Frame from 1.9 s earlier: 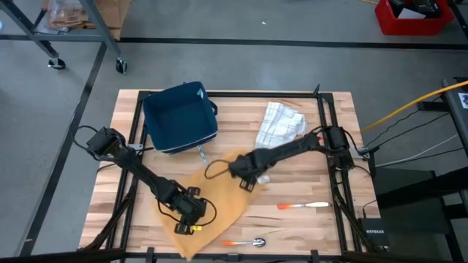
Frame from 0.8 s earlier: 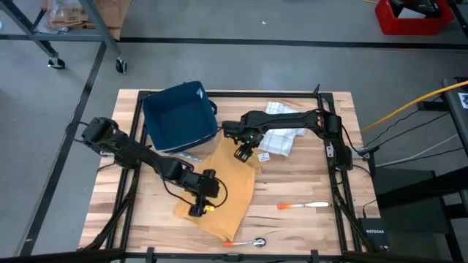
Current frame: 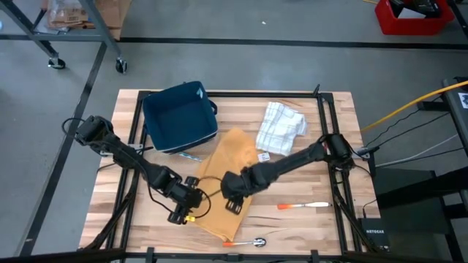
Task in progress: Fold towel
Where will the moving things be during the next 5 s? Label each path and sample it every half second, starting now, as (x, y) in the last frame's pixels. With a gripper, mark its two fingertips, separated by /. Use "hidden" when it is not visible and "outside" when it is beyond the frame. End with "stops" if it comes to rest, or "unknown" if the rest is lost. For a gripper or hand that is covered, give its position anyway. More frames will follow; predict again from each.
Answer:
blue-handled fork: (203, 161) (203, 161) (196, 162) (189, 163) (189, 163) (190, 164) (192, 167) stops
robot's left gripper: (196, 203)/(193, 211) (187, 205)/(184, 212) (170, 199)/(167, 206) (169, 200)/(166, 208) (179, 209)/(176, 217) (204, 225)/(200, 233) (215, 229)/(211, 237) (196, 217)/(191, 225) (186, 218)/(178, 223) (188, 216)/(181, 218) (192, 219)/(185, 222)
robot's right gripper: (233, 197)/(237, 188) (230, 212)/(235, 204) (234, 221)/(237, 212) (238, 189)/(244, 182) (242, 174)/(249, 168) (240, 163)/(246, 156) (238, 168)/(243, 160) (235, 207)/(237, 196) (240, 235)/(237, 224) (241, 237)/(237, 226) (238, 237)/(234, 227)

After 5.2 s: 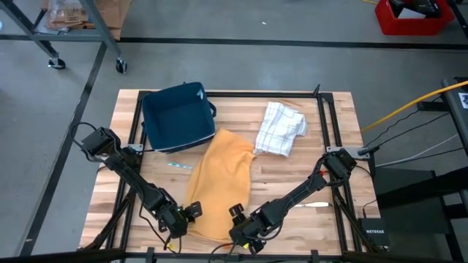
orange towel: (220, 188) (223, 192) (218, 200) (211, 209) (208, 205) (208, 194) (208, 188) stops
blue-handled fork: (192, 168) (192, 171) (189, 176) (184, 184) (181, 187) (181, 186) (180, 180) stops
robot's left gripper: (195, 221)/(188, 224) (192, 224)/(192, 224) (188, 234)/(187, 235) (174, 253)/(174, 253) (182, 240)/(182, 240) (186, 204)/(186, 204) (191, 187)/(191, 189) (189, 169)/(190, 177) (188, 182)/(188, 189) (181, 203)/(179, 210) (184, 214)/(181, 220)
robot's right gripper: (238, 236)/(233, 227) (237, 240)/(237, 239) (231, 251)/(231, 251) (234, 248)/(234, 248) (237, 226)/(237, 226) (234, 204)/(234, 204) (238, 195)/(239, 193) (237, 194)/(239, 186) (229, 209)/(231, 200) (227, 218)/(228, 209) (227, 228)/(228, 219)

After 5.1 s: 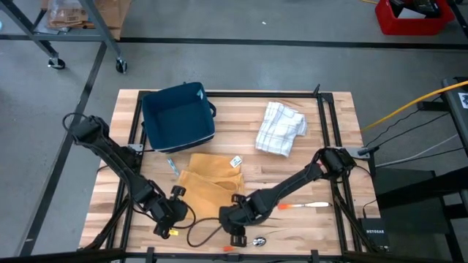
orange towel: (208, 188) (208, 188) (209, 188) (209, 188) (208, 187) (207, 192) (208, 206) (208, 219) (211, 201) (212, 204) (214, 199)
blue-handled fork: (180, 180) (180, 180) (180, 180) (180, 180) (179, 180) (179, 184) (178, 193) (178, 203) hidden (178, 205) (178, 205)
robot's left gripper: (184, 213)/(181, 220) (185, 211)/(182, 218) (185, 210)/(182, 219) (186, 210)/(182, 219) (186, 210)/(183, 219) (186, 213)/(185, 214) (181, 231)/(181, 231) (175, 247)/(175, 248) (181, 217)/(181, 217) (180, 223)/(180, 223) (186, 201)/(186, 201)
robot's right gripper: (229, 229)/(230, 220) (230, 229)/(230, 220) (229, 226)/(229, 216) (229, 226)/(230, 217) (229, 223)/(230, 214) (231, 219)/(231, 218) (233, 235)/(233, 235) (238, 241)/(238, 241) (239, 216)/(239, 215) (245, 227)/(245, 227) (247, 200)/(247, 200)

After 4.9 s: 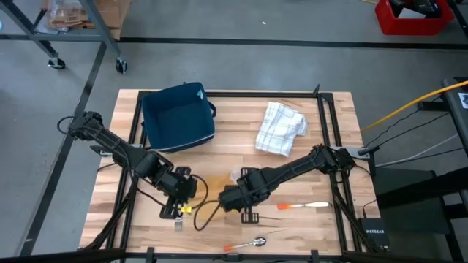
orange towel: (214, 197) (214, 204) (214, 215) (217, 209) (218, 203) (218, 196) (218, 191) (219, 190) (223, 192) (229, 196) (234, 200)
robot's left gripper: (187, 204)/(187, 204) (183, 218)/(183, 218) (184, 231)/(184, 231) (189, 215)/(189, 215) (195, 192)/(194, 193) (196, 167)/(195, 175) (193, 162)/(193, 169) (197, 175)/(196, 182) (205, 188)/(203, 194) (207, 200)/(205, 207) (227, 209)/(227, 215)
robot's right gripper: (247, 201)/(247, 201) (249, 223)/(249, 223) (246, 229)/(246, 229) (247, 212)/(247, 212) (246, 197)/(246, 196) (242, 181)/(240, 173) (248, 177)/(247, 167) (251, 188)/(252, 178) (260, 209)/(259, 198) (267, 222)/(268, 211) (261, 216)/(263, 206)

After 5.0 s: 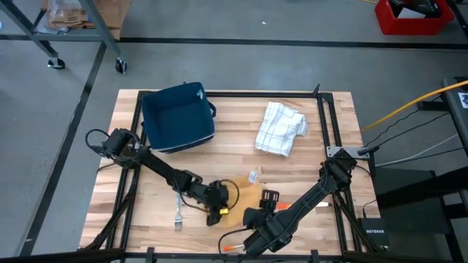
robot's left gripper: (227, 209)/(227, 215) (235, 197)/(234, 203) (236, 181)/(235, 187) (237, 178)/(236, 184) (236, 178)/(236, 184) (236, 178)/(235, 184) (236, 178)/(235, 184) (219, 184)/(219, 190) (217, 202)/(216, 208) (221, 205)/(220, 211) (215, 195)/(217, 200)
robot's right gripper: (261, 216)/(263, 206) (262, 214)/(266, 204) (272, 209)/(274, 196) (278, 176)/(281, 163) (288, 157)/(292, 145) (283, 168)/(289, 160) (263, 189)/(267, 182) (255, 208)/(260, 204) (252, 193)/(259, 190) (245, 186)/(251, 182) (249, 201)/(255, 197)

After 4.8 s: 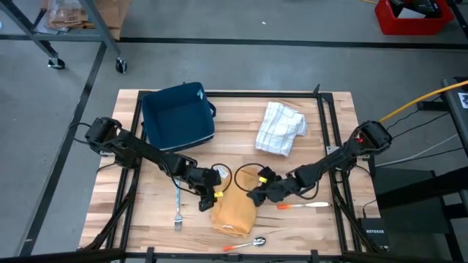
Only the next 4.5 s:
orange towel: (235, 201) (235, 201) (235, 201) (235, 201) (236, 202) (239, 199) (244, 190) (253, 171) (261, 149) (269, 138)
robot's left gripper: (216, 196)/(217, 202) (216, 192)/(218, 196) (215, 183)/(219, 187) (220, 187)/(224, 191) (229, 193)/(232, 196) (239, 193)/(239, 194) (247, 185)/(247, 185) (258, 165)/(258, 166) (268, 140)/(268, 140) (269, 132)/(269, 132)
robot's right gripper: (247, 194)/(252, 190) (255, 201)/(261, 198) (256, 200)/(263, 197) (252, 202)/(258, 199) (246, 199)/(251, 197) (244, 194)/(245, 194) (245, 186)/(246, 186) (256, 166)/(257, 166) (262, 142)/(263, 142) (270, 135)/(270, 135)

